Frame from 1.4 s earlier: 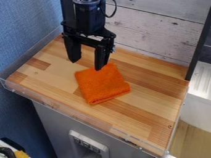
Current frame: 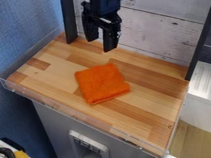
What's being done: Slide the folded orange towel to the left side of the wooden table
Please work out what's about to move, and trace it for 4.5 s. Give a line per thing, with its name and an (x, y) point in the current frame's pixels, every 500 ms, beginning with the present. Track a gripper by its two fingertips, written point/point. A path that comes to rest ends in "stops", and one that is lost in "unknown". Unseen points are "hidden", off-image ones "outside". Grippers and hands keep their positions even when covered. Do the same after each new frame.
folded orange towel: (102, 83) (102, 83) (102, 83) (102, 83) (97, 82) (84, 80) (72, 78) (59, 76) (56, 76) (56, 76)
black robot gripper: (91, 41)/(107, 52) (101, 55)/(107, 58) (100, 70)/(103, 72) (95, 79)/(98, 81) (88, 83)/(91, 85) (75, 81)/(78, 83) (63, 79)/(66, 80) (50, 77)/(53, 78) (46, 64)/(59, 68) (54, 54)/(75, 61)

